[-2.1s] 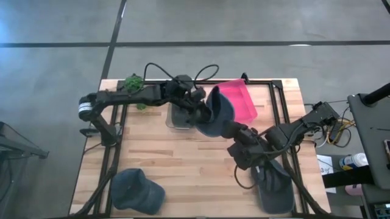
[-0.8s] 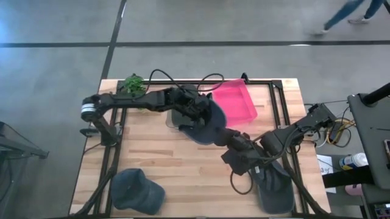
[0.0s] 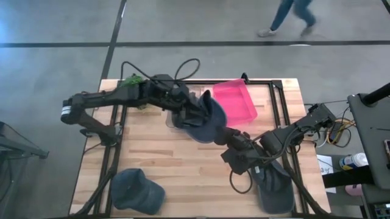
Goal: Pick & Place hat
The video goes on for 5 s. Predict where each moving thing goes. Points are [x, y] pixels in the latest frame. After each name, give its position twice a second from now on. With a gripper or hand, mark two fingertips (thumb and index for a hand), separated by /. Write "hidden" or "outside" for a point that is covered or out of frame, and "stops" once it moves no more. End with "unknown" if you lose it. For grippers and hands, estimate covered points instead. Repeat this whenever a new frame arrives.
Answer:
navy baseball cap: [204, 119] [204, 116] [218, 97] [226, 90] [230, 93] [234, 96] [222, 97] [222, 100] [225, 102] [227, 103] [228, 103]
pink plastic tray: [235, 102] [235, 102] [235, 102] [234, 102] [234, 102] [233, 102] [220, 106] [221, 108] [224, 110] stops
robot's left gripper: [201, 110]/[201, 116] [194, 100]/[195, 106] [184, 84]/[187, 91] [181, 84]/[184, 92] [179, 78]/[183, 86] [185, 81]/[189, 88] [189, 84]/[193, 91] [198, 93]/[201, 98] [213, 95]/[216, 100] stops
robot's right gripper: [216, 127]/[216, 127] [217, 124]/[217, 124] [224, 108]/[224, 107] [230, 96]/[231, 96] [242, 99]/[242, 99] [238, 105]/[238, 105] [225, 107]/[225, 107] [221, 120]/[224, 119] [229, 126]/[232, 121] [245, 111]/[249, 105] [243, 98]/[248, 96]

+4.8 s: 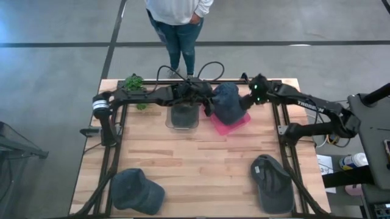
navy baseball cap: [229, 103] [227, 103] [224, 105] [222, 109] [222, 112] stops
hand on the right: [190, 21]/[192, 25] [191, 22]/[193, 26] [192, 22]/[194, 26] [194, 23]/[196, 27] [196, 25]/[198, 28] [186, 27]/[189, 31] [164, 31]/[169, 35] [131, 35]/[137, 39] [111, 48]/[117, 53] [104, 55]/[108, 60] [90, 63]/[93, 67]
robot's left gripper: [216, 95]/[219, 100] [211, 104]/[214, 108] [208, 114]/[210, 119] [205, 119]/[208, 123] [205, 119]/[208, 123] [212, 114]/[215, 118] [197, 113]/[199, 118] [177, 125]/[179, 131] [153, 160]/[154, 166] [137, 175]/[138, 182] [133, 184]/[136, 189]
robot's right gripper: [244, 101]/[249, 99] [238, 96]/[243, 94] [231, 94]/[235, 92] [225, 99]/[228, 96] [224, 108]/[227, 105] [227, 102]/[229, 98] [229, 102]/[230, 98] [227, 109]/[228, 106] [216, 119]/[217, 115] [209, 149]/[211, 146] [187, 182]/[189, 180]

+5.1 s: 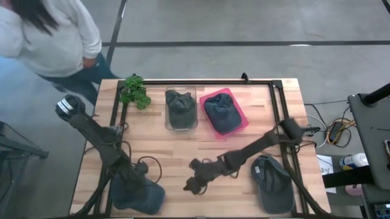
navy baseball cap: [136, 192] [143, 190] [146, 184] [150, 180] [153, 182] [159, 177] [168, 170] [175, 164] [181, 161] [182, 162] [179, 159]
hand on the right: [83, 64]/[86, 69] [76, 62]/[79, 66] [83, 57]/[86, 62] [97, 52]/[99, 57] [110, 47]/[112, 52] [111, 47]/[113, 52] [106, 48]/[108, 53] [101, 48]/[103, 53] [97, 49]/[99, 54] [97, 48]/[100, 53] [101, 47]/[103, 52]
robot's left gripper: [136, 187]/[139, 191] [150, 184]/[153, 188] [150, 175]/[152, 181] [156, 172]/[159, 176] [158, 176]/[160, 180] [160, 181]/[161, 186] [155, 179]/[156, 185] [163, 157]/[164, 163] [179, 159]/[182, 164] [179, 152]/[182, 157] [179, 150]/[182, 156]
robot's right gripper: [184, 189]/[187, 187] [163, 198]/[167, 196] [167, 193]/[173, 191] [168, 189]/[175, 188] [169, 179]/[175, 177] [162, 188]/[164, 184] [182, 162]/[182, 162] [193, 157]/[193, 157] [190, 164]/[190, 164] [192, 163]/[192, 163] [189, 163]/[188, 163]

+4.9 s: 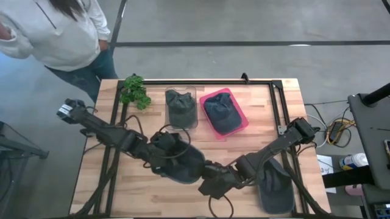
navy baseball cap: [179, 160] [180, 157] [183, 158] [185, 157] [186, 158] [185, 153] [180, 154] [177, 153] [175, 152] [174, 155] [172, 158]
hand on the right: [100, 47]/[102, 52] [103, 47]/[106, 52] [105, 46]/[107, 51] [105, 46]/[108, 51] [105, 46]/[107, 51] [106, 45]/[108, 50] [108, 44]/[111, 49] [110, 44]/[112, 48] [112, 43]/[114, 48] [113, 41]/[116, 46] [116, 37]/[118, 41]
hand on the left: [3, 29]/[0, 24] [6, 15]/[0, 9] [5, 19]/[0, 14] [6, 17]/[1, 12] [7, 18]/[1, 13] [8, 14]/[2, 10] [10, 11]/[2, 7] [36, 33]/[33, 33] [62, 55]/[63, 60] [75, 63]/[75, 70] [82, 61]/[80, 72]
robot's left gripper: [179, 150]/[183, 155] [161, 136]/[164, 142] [151, 134]/[156, 139] [154, 128]/[159, 133] [156, 131]/[161, 136] [176, 142]/[179, 147] [180, 143]/[183, 148] [179, 144]/[182, 149] [167, 139]/[170, 144] [156, 128]/[160, 133] [174, 136]/[176, 141]
robot's right gripper: [188, 164]/[188, 164] [191, 161]/[191, 161] [194, 163]/[194, 163] [197, 162]/[197, 162] [198, 162]/[197, 162] [194, 156]/[194, 156] [186, 156]/[186, 156] [183, 156]/[183, 156] [182, 154]/[181, 154] [182, 159]/[181, 159] [178, 160]/[178, 160]

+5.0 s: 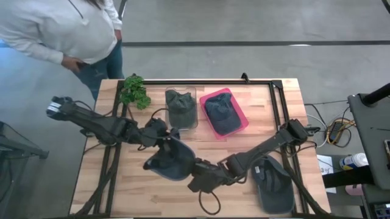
navy baseball cap: [172, 158] [171, 147] [171, 144] [176, 129] [191, 115] [202, 107] [205, 102] [211, 106] [218, 110] [223, 114] [223, 114]
hand on the right: [116, 37]/[118, 41] [110, 33]/[114, 38] [87, 52]/[91, 57] [63, 60]/[67, 64] [53, 61]/[57, 66] [54, 58]/[58, 62] [55, 54]/[60, 58] stops
hand on the left: [82, 61]/[80, 72] [85, 62]/[89, 74] [63, 83]/[66, 92] [41, 95]/[44, 103] [33, 98]/[35, 105] [35, 94]/[37, 101] [37, 91]/[40, 97] [39, 90]/[42, 96] stops
robot's left gripper: [174, 136]/[176, 141] [170, 133]/[173, 139] [162, 127]/[165, 133] [164, 129]/[167, 135] [152, 108]/[155, 116] [149, 103]/[151, 110] [153, 111]/[156, 119] [156, 113]/[158, 121] [164, 119]/[167, 126] [180, 125]/[183, 132] [182, 125]/[185, 132]
robot's right gripper: [178, 160]/[178, 160] [177, 147]/[177, 147] [177, 145]/[177, 145] [177, 135]/[176, 135] [193, 113]/[193, 112] [195, 113]/[196, 112] [203, 109]/[203, 109] [226, 108]/[226, 108] [227, 115]/[227, 115] [226, 122]/[226, 123] [224, 127]/[228, 129]

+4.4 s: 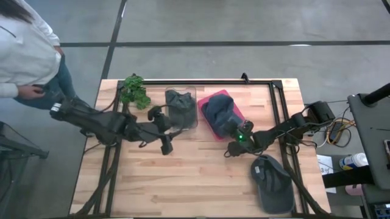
pink plastic tray: [222, 115] [222, 115] [222, 116] [222, 117] [221, 118] [221, 118] [223, 120] [226, 125] [226, 125] [223, 125] [222, 126]
hand on the right: [57, 51]/[61, 56] [56, 51]/[60, 56] [55, 51]/[60, 56] [54, 48]/[59, 52] [51, 34]/[57, 40] outside outside outside outside [16, 13]/[12, 8] [26, 23]/[32, 26]
hand on the left: [42, 89]/[44, 95] [41, 89]/[44, 95] [40, 89]/[43, 95] [39, 89]/[42, 95] [41, 85]/[44, 91] [43, 64]/[40, 70] [8, 18]/[4, 13] outside outside outside outside
robot's left gripper: [179, 124]/[181, 131] [182, 125]/[185, 133] [182, 122]/[185, 129] [182, 115]/[185, 122] [182, 111]/[186, 118] [182, 110]/[185, 117] [192, 113]/[194, 120] [208, 99]/[211, 104] [216, 106]/[217, 111] [221, 113]/[221, 115] [211, 101]/[213, 104]
robot's right gripper: [226, 122]/[226, 122] [224, 125]/[227, 128] [234, 129]/[239, 130] [238, 128]/[242, 127] [241, 129]/[244, 125] [240, 121]/[243, 116] [244, 127]/[246, 123] [247, 127]/[249, 123] [246, 127]/[248, 123] [241, 125]/[242, 120] [242, 120]/[244, 116]

